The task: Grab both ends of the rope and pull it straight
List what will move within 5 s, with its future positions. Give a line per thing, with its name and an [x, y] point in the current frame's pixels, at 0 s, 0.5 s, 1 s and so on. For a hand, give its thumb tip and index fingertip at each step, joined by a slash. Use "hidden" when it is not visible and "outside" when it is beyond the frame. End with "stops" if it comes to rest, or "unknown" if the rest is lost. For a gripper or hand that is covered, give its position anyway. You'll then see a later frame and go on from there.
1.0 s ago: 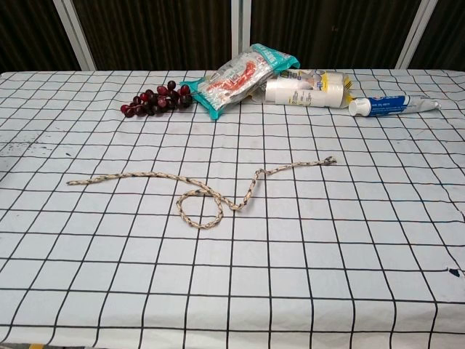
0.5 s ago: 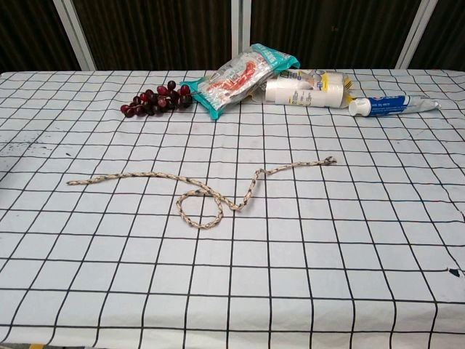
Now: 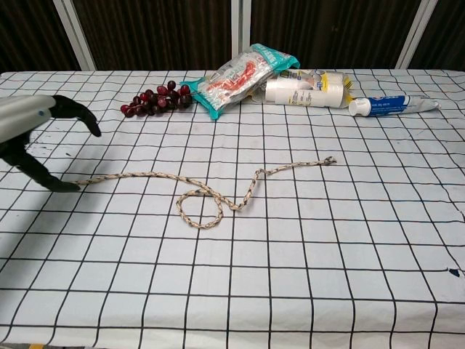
left robot hand: [79, 188]/[100, 136] [105, 190]/[113, 159] [104, 184]/[109, 166] [103, 182]/[104, 172] [101, 181]/[102, 175] [100, 178]/[100, 174] [103, 174]/[103, 169] [100, 172]/[99, 167] stops
right robot hand: outside [455, 135]/[441, 66] [450, 138]/[435, 69] [447, 140]/[433, 72] [446, 142]/[431, 76] [445, 143]/[429, 79] [426, 149]/[406, 92] [349, 153]/[331, 119] [323, 160]/[310, 139] [316, 165]/[307, 152] [315, 168]/[311, 160]

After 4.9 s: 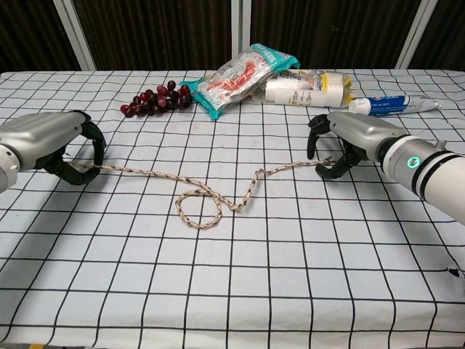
beige braided rope: [206, 188] [205, 188] [205, 189] [205, 189] [212, 184] [222, 178] [230, 179] [233, 179] [234, 182] [236, 184] [237, 184]
left robot hand: [99, 169]/[98, 165] [97, 169]/[97, 165] [97, 169]/[97, 165] [91, 165]/[90, 161] [68, 158]/[67, 153] [44, 162]/[44, 158] [34, 166]/[33, 161] [29, 166]/[28, 162] [30, 172]/[29, 168] [31, 177]/[32, 171] [22, 158]/[30, 125]
right robot hand: [315, 169]/[310, 159] [314, 167]/[312, 161] [316, 167]/[315, 161] [327, 163]/[326, 159] [372, 165]/[371, 161] [417, 170]/[416, 166] [441, 176]/[440, 172] [452, 182]/[450, 178] [453, 186]/[451, 182] stops

